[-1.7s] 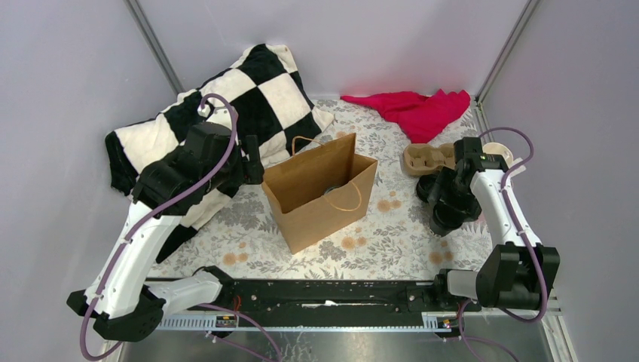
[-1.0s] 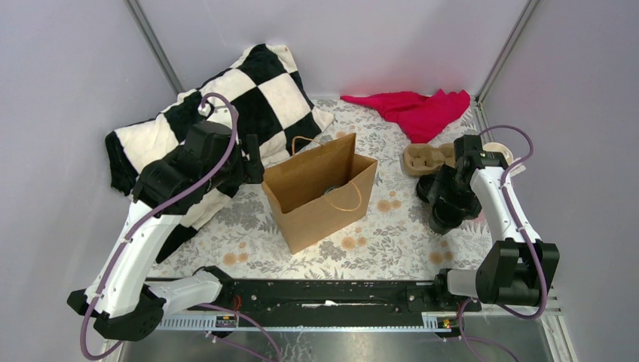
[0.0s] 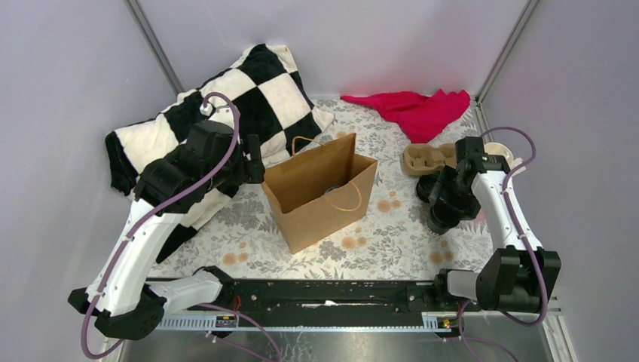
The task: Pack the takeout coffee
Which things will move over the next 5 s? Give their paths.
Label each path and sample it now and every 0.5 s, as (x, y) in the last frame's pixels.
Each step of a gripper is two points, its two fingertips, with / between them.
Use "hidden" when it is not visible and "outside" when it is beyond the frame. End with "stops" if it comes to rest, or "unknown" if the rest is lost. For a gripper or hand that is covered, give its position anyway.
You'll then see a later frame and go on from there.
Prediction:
black paper coffee cup: (442, 218) (444, 216) (440, 200) (416, 213) (400, 225) (398, 234) (395, 245) (395, 253) (394, 257) (392, 243) hidden
black plastic cup lid: (445, 213) (447, 211) (446, 195) (436, 197) (424, 199) (410, 200) (397, 202) hidden hidden hidden hidden
robot's left gripper: (231, 169)/(263, 169) (231, 170)/(263, 169) (233, 166)/(265, 165) (251, 177)/(278, 171) (249, 184)/(275, 176) (246, 185)/(273, 178) (252, 188)/(277, 182) (254, 187)/(278, 181) (261, 192)/(284, 189) (254, 196)/(277, 194) (251, 200)/(274, 197)
robot's right gripper: (434, 206)/(459, 218) (436, 204)/(460, 215) (438, 183)/(462, 194) (437, 137)/(462, 147) (416, 207)/(438, 218) (405, 200)/(427, 207) (386, 196)/(411, 202) (386, 211)/(415, 215) (380, 251)/(412, 249) (377, 245)/(404, 244) (381, 231)/(404, 231)

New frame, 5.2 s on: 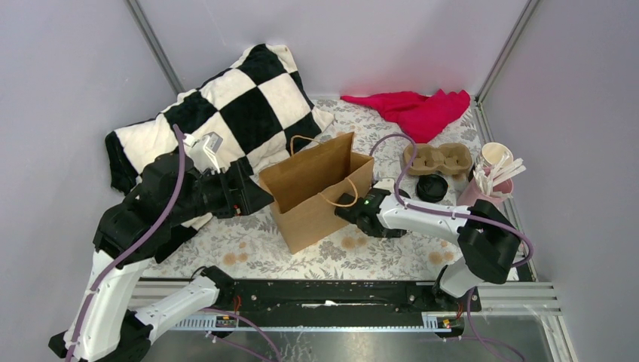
brown paper bag: (316, 191) (318, 192) (318, 192) (311, 188) (311, 188) (319, 179) (318, 172) stops
black paper coffee cup: hidden (382, 228) (362, 252) (353, 248) stops
black plastic cup lid: hidden hidden hidden hidden hidden (395, 200) (395, 200) (395, 200) (396, 202) (390, 211) (372, 230)
robot's left gripper: (251, 200)/(274, 196) (250, 195)/(273, 192) (253, 207)/(274, 201) (254, 219)/(273, 213) (261, 201)/(278, 196) (272, 171)/(273, 171) (259, 151)/(271, 151) (243, 191)/(267, 187) (261, 233)/(278, 228) (296, 252)/(314, 257) (297, 245)/(315, 247)
robot's right gripper: (385, 229)/(399, 230) (393, 234)/(393, 234) (374, 257)/(374, 257) (367, 250)/(370, 249) (354, 240)/(374, 240) (384, 201)/(412, 207) (384, 194)/(410, 198) (385, 194)/(408, 196) (386, 194)/(408, 195) (377, 211)/(399, 211) (353, 240)/(376, 233)

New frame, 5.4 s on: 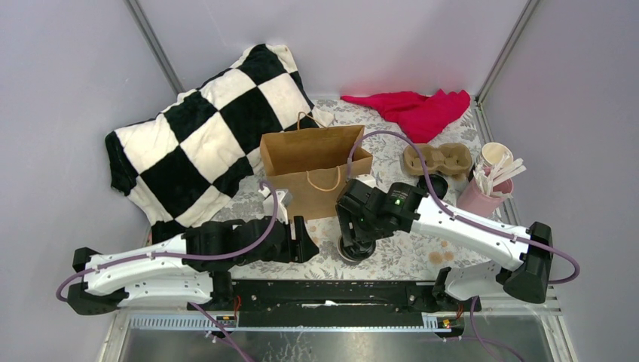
robot's left gripper: (299, 247)/(318, 248) (298, 248)/(317, 249) (297, 248)/(316, 249) (295, 248)/(314, 249) (294, 248)/(313, 249) (296, 250)/(317, 252) (316, 260)/(335, 263) (330, 258)/(350, 259) (329, 252)/(345, 247) (329, 246)/(344, 240) (331, 244)/(344, 238)
robot's right gripper: (346, 242)/(371, 236) (341, 241)/(366, 237) (341, 240)/(366, 236) (342, 241)/(367, 237) (341, 241)/(367, 237) (341, 239)/(372, 234) (370, 253)/(396, 252) (365, 240)/(380, 243) (358, 235)/(370, 238) (355, 229)/(367, 233) (355, 230)/(369, 235)

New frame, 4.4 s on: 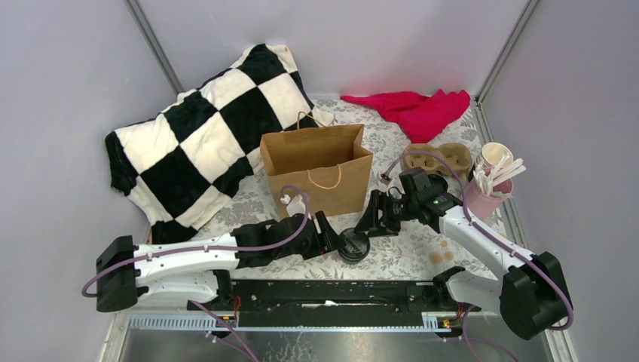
robot's right gripper: (355, 230)/(367, 234) (355, 229)/(369, 234) (355, 231)/(368, 236) (353, 230)/(366, 235) (353, 229)/(366, 234) (357, 233)/(370, 239) (354, 243)/(361, 250) (354, 240)/(361, 247) (350, 230)/(357, 235) (353, 230)/(367, 238) (358, 249)/(370, 258)

